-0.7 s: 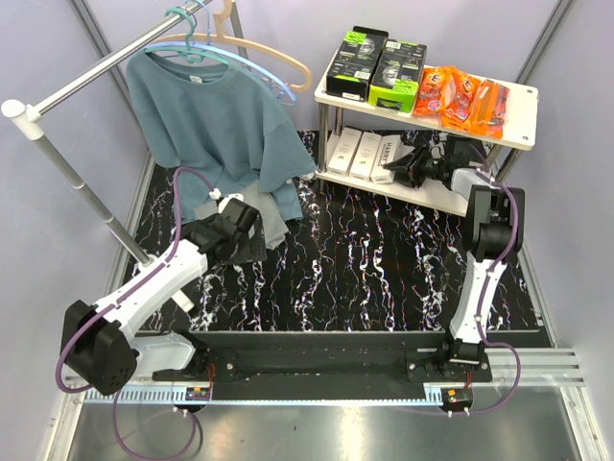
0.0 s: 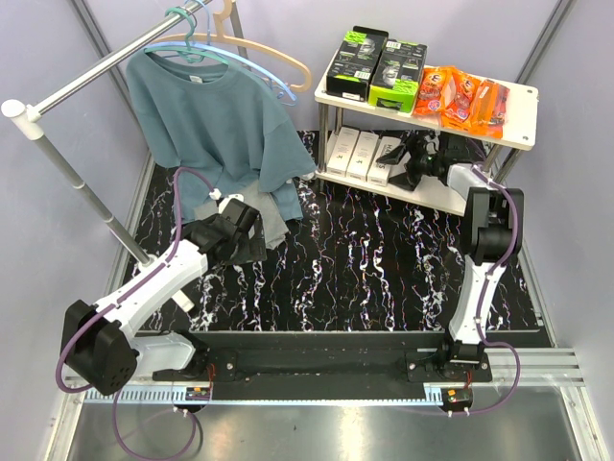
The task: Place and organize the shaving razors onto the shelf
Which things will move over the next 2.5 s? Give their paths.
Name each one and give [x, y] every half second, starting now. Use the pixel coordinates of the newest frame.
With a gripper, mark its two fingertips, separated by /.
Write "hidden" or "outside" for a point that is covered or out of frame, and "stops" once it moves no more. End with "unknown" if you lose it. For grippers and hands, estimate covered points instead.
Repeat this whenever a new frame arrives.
robot's right gripper: [379, 163]/[388, 181] [385, 162]/[398, 182] [379, 183]/[393, 201] [370, 220]/[390, 236] [408, 238]/[437, 252] [425, 245]/[455, 262]

